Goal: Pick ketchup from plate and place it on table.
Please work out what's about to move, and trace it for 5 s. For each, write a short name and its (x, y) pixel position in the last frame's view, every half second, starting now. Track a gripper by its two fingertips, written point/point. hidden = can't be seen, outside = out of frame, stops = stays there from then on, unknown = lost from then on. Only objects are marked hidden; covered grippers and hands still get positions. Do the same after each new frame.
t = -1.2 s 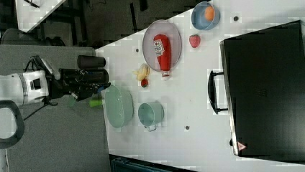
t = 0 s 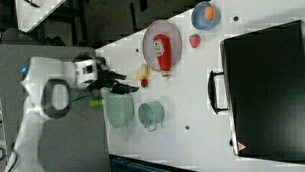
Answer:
red ketchup bottle: (163, 54) (163, 54) (162, 53) (162, 52) (162, 52) (156, 54) (146, 60) (131, 71) (142, 82) (167, 93) (183, 100)
black robot gripper: (139, 88)/(126, 77) (153, 75)/(145, 70) (162, 66)/(155, 64) (166, 60)/(159, 59) (170, 54)/(163, 53) (166, 54)/(159, 53) (156, 60)/(148, 58) (142, 75)/(132, 70) (151, 88)/(140, 82) (173, 100)/(163, 92) (179, 104)/(168, 94)

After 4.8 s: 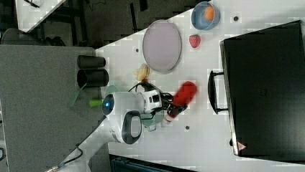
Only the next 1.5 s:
black robot gripper: (186, 107)/(176, 98) (168, 99)/(155, 88) (146, 94)/(132, 81) (117, 100)/(104, 83)

